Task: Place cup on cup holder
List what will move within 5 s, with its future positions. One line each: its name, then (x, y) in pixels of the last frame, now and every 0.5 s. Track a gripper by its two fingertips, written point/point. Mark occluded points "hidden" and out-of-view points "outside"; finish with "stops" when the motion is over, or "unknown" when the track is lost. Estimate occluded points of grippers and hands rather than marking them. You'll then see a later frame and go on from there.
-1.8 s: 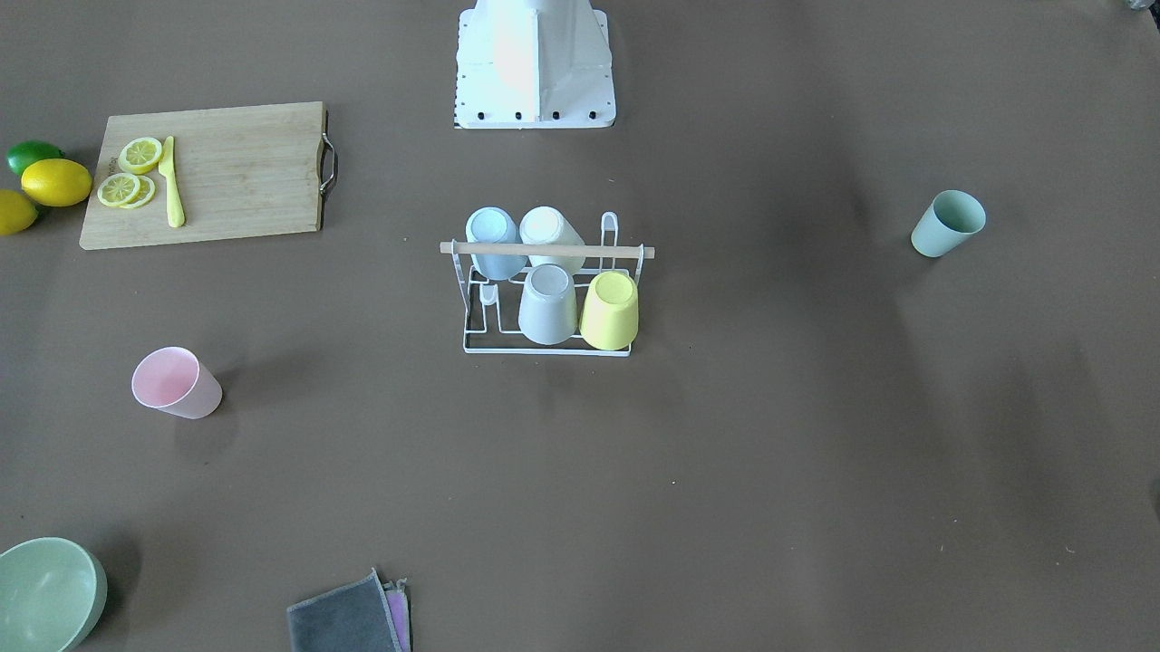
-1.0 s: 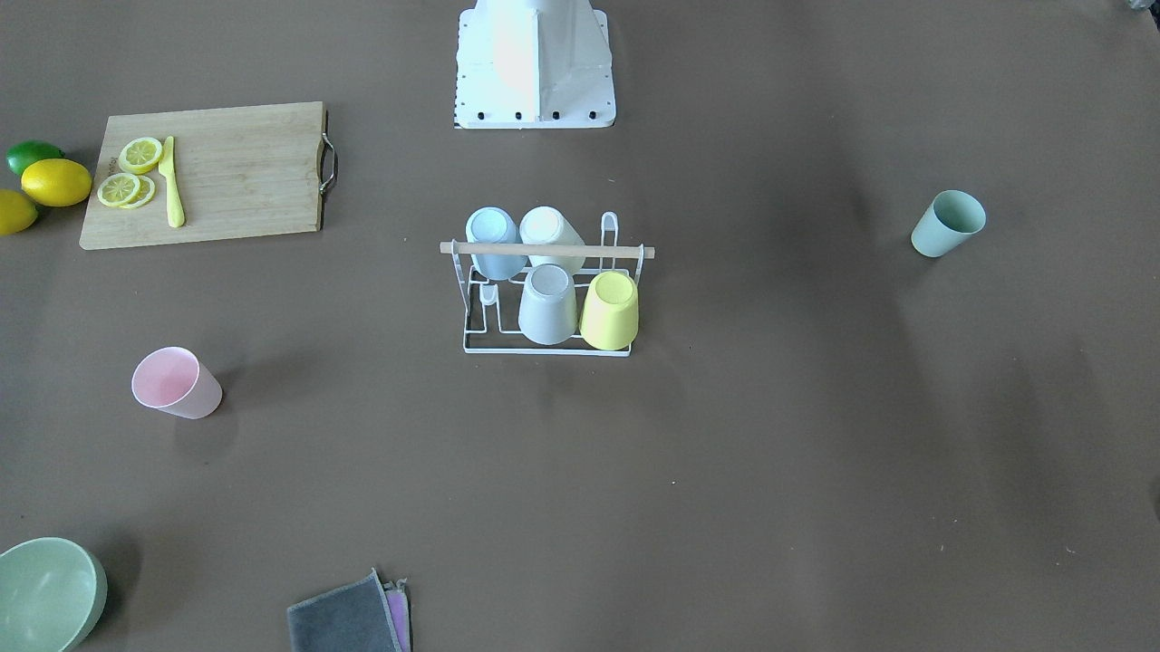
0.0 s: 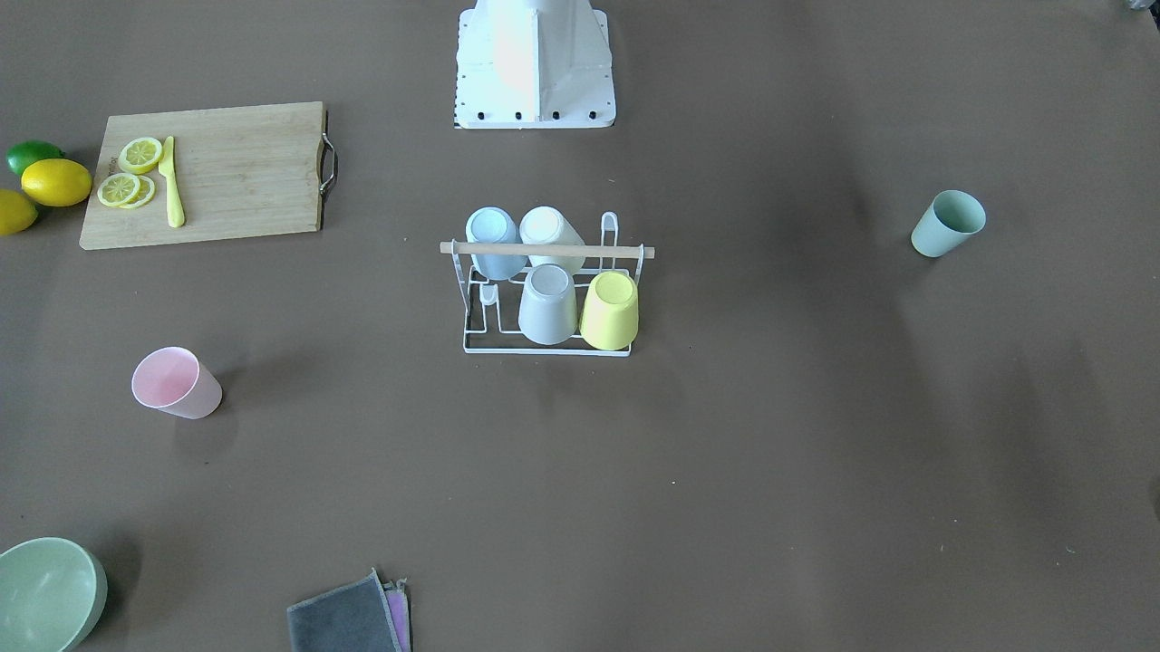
robot's left gripper: outside outside outside outside outside outside/(1125, 241) (1147, 276)/(1077, 278) (1071, 299)/(1005, 292) (1033, 300)/(970, 288) (1020, 289)/(957, 277) (1001, 278)/(939, 265)
robot's right gripper: outside outside outside outside outside outside outside outside (79, 487)/outside (137, 500)/(51, 514) (189, 475)/(108, 493)

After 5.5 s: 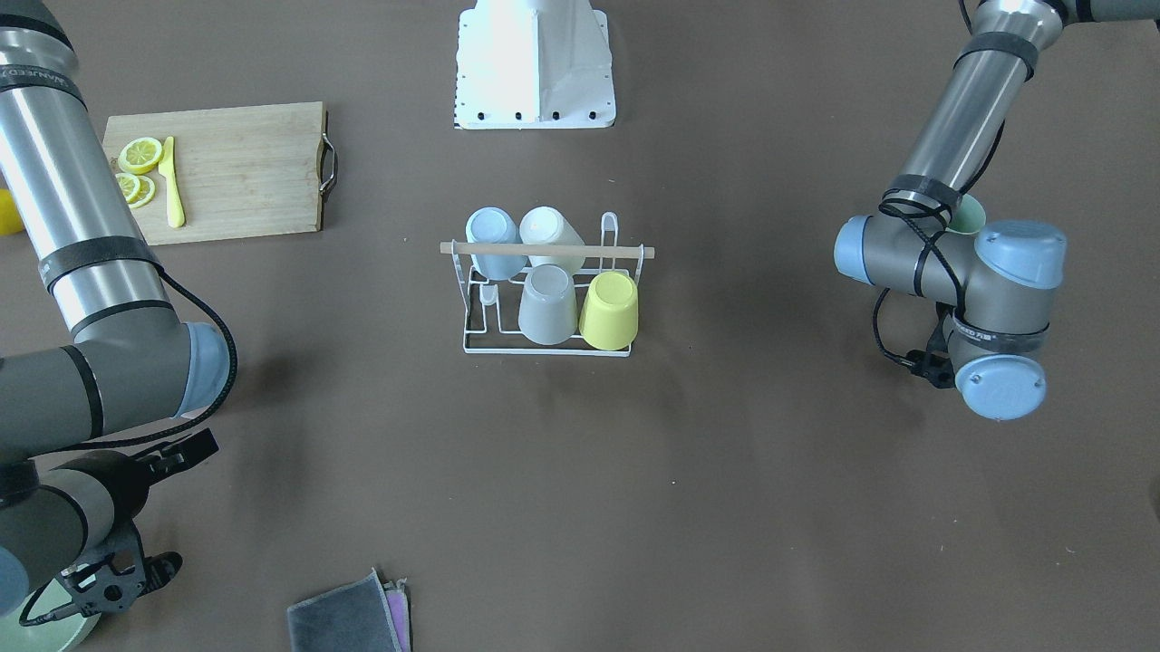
robot's left gripper: (985, 278)/(924, 261) (986, 276)/(925, 255) (983, 267)/(924, 246) (982, 261)/(924, 239) (982, 256)/(924, 235) (978, 252)/(922, 229) (977, 248)/(921, 225) (976, 243)/(920, 221) (971, 238)/(916, 217) (969, 233)/(913, 212) (979, 219)/(923, 199)
robot's right gripper: (201, 438)/(125, 467) (187, 428)/(112, 460) (208, 427)/(133, 458) (222, 413)/(149, 442) (230, 409)/(160, 441) (228, 405)/(159, 440) (224, 398)/(157, 432) (228, 390)/(163, 424) (227, 388)/(162, 422) stops

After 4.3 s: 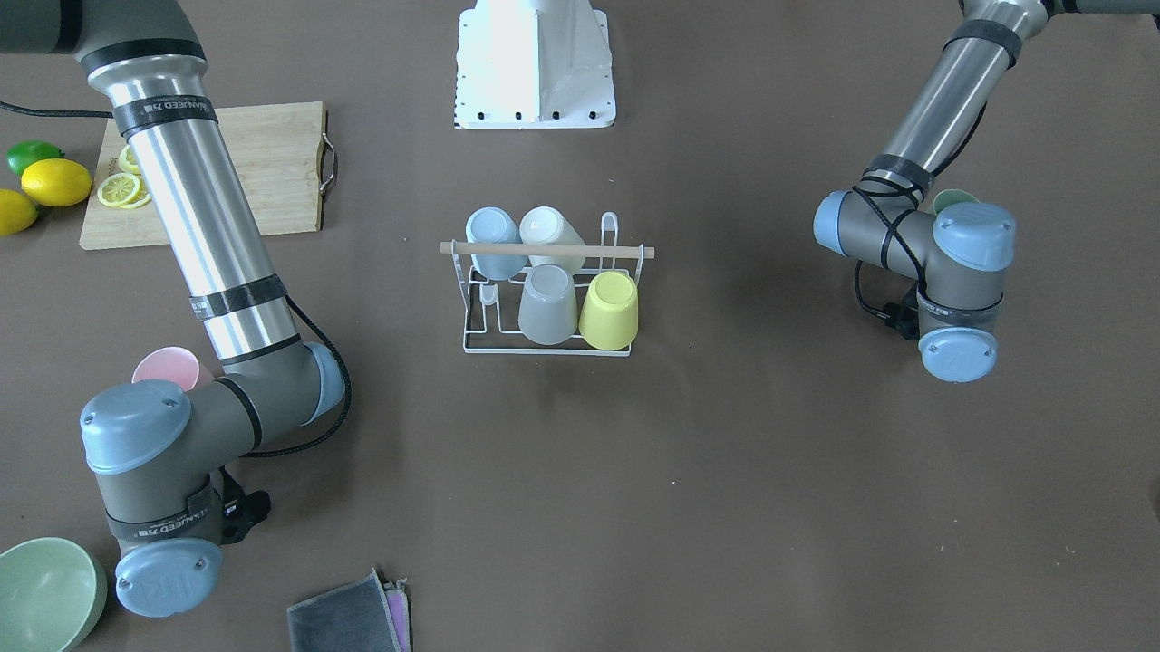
mint green cup: (948, 223) (948, 219) (948, 215) (951, 212) (937, 218) (916, 226) (895, 235) (855, 227) (807, 213) (757, 193) (707, 159)
pink cup: (176, 382) (176, 382) (176, 382) (176, 382) (176, 382) (176, 382) (176, 382) (174, 383) (172, 383) (157, 391) (100, 421)
robot's left gripper: (970, 235)/(915, 214) (973, 226)/(918, 205) (980, 216)/(926, 196) (974, 211)/(933, 196) (988, 214)/(943, 199) (966, 222)/(920, 210) (915, 243)/(869, 232) (877, 250)/(833, 228) (840, 259)/(793, 229) (763, 228)/(715, 198) (718, 188)/(669, 164)
robot's right gripper: (226, 387)/(161, 421) (223, 385)/(157, 419) (220, 381)/(154, 416) (219, 378)/(154, 413) (219, 375)/(154, 410) (219, 373)/(154, 408) (220, 370)/(156, 406) (217, 371)/(160, 403) (211, 374)/(163, 401) (205, 382)/(153, 410) (139, 428)/(70, 463)

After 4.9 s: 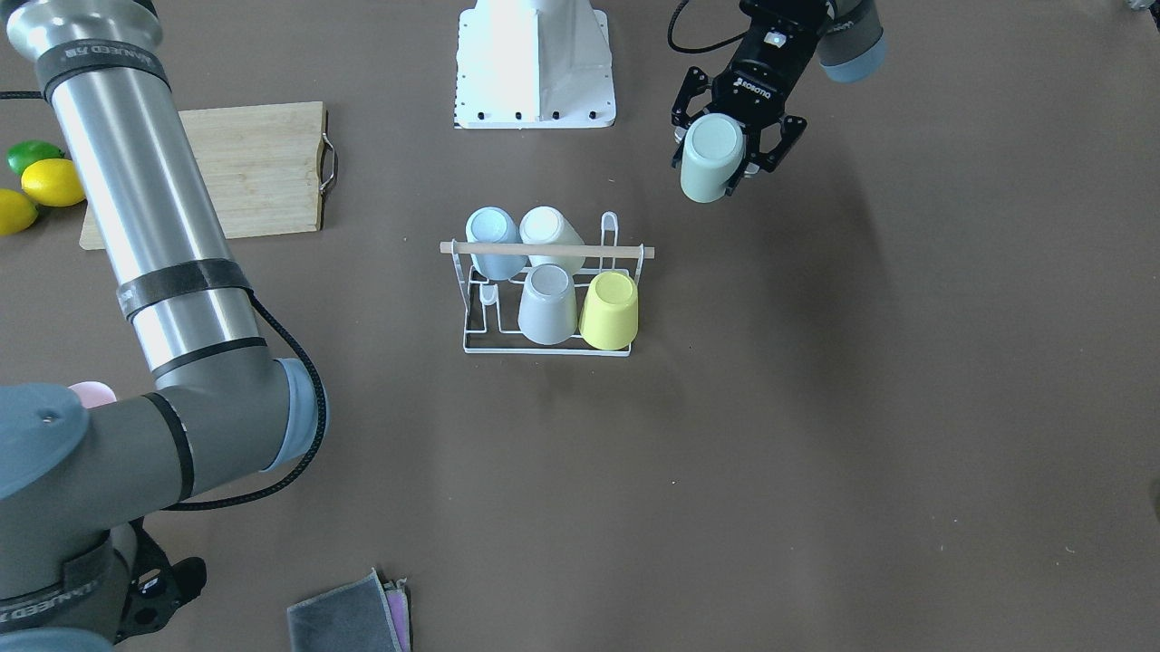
mint green cup: (710, 158) (678, 167) (646, 176) (629, 189) (621, 201) (615, 210) (615, 210) (616, 211) (614, 221) (612, 230) (611, 235)
pink cup: (103, 422) (79, 417) (54, 412) (78, 395) (114, 406) (150, 428) (199, 430) (250, 428) (312, 392) (375, 355) (424, 327)
robot's left gripper: (724, 191)/(675, 166) (686, 196)/(638, 176) (658, 205)/(610, 186) (647, 218)/(599, 199) (640, 233)/(592, 215) (632, 239)/(584, 221) (632, 239)/(584, 221) (648, 237)/(580, 214) (652, 234)/(583, 210) (701, 190)/(625, 158) (788, 265)/(706, 232)
robot's right gripper: (148, 423)/(83, 456) (91, 438)/(12, 479) (101, 413)/(29, 452) (129, 388)/(64, 423) (158, 397)/(97, 434) (199, 421)/(139, 465) (253, 422)/(197, 473) (319, 418)/(271, 470) (371, 372)/(332, 427) (444, 337)/(413, 396) (459, 290)/(435, 353)

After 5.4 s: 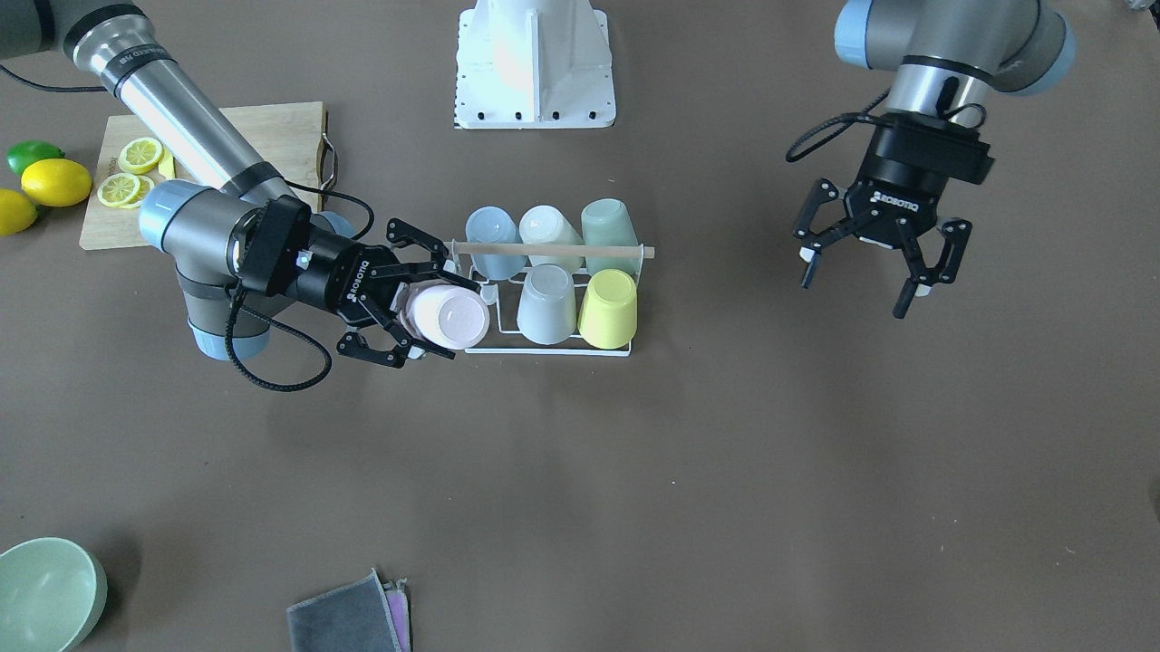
pink cup: (444, 315) (461, 323) (486, 312) (488, 293) (484, 278) (482, 293) (488, 287) (493, 282) (490, 281) stops
robot's left gripper: (891, 316)/(806, 287) (1063, 317)/(981, 312) outside/(1156, 285) outside outside outside outside stops
robot's right gripper: (481, 296)/(457, 355) (507, 309)/(480, 365) (525, 292)/(501, 346) (524, 264)/(504, 319) (516, 259)/(496, 313) (514, 276)/(492, 330) (519, 272)/(499, 326) (522, 265)/(503, 318) (518, 262)/(500, 315) stops

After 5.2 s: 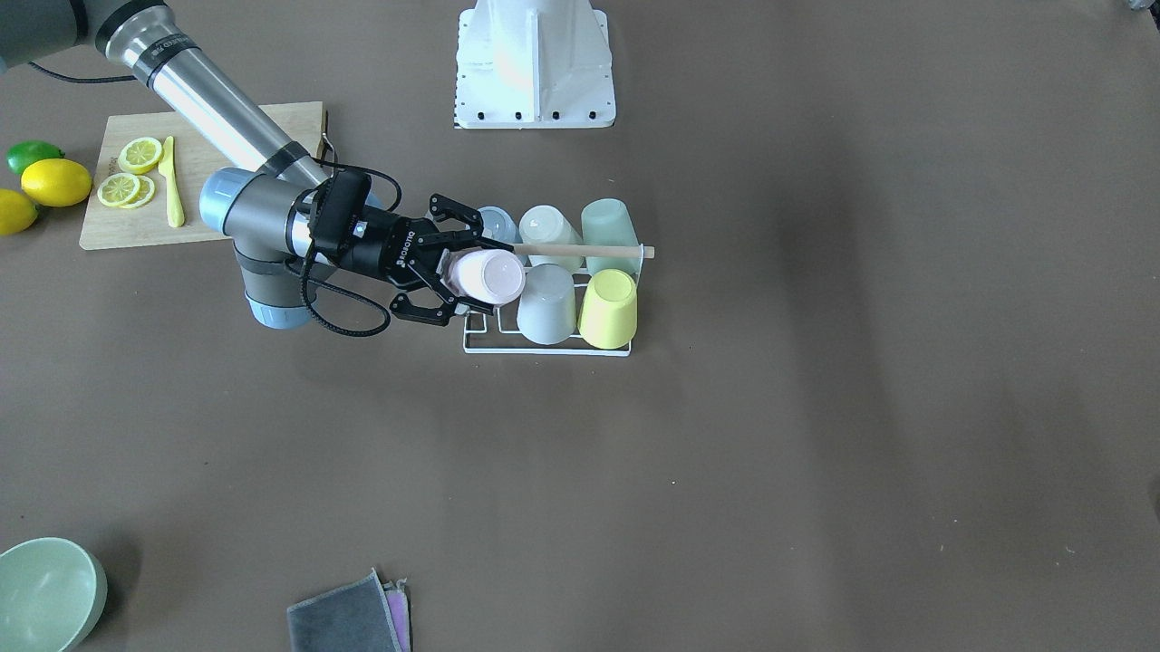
pink cup: (484, 275) (485, 286) (487, 297) (488, 304) stops
robot's right gripper: (515, 258)/(497, 311) (508, 252)/(491, 305) (502, 238)/(477, 311) (498, 244)/(471, 318) (458, 298)/(412, 381) (403, 438)/(327, 514) (280, 481)/(183, 528) (151, 428)/(47, 445) outside outside outside

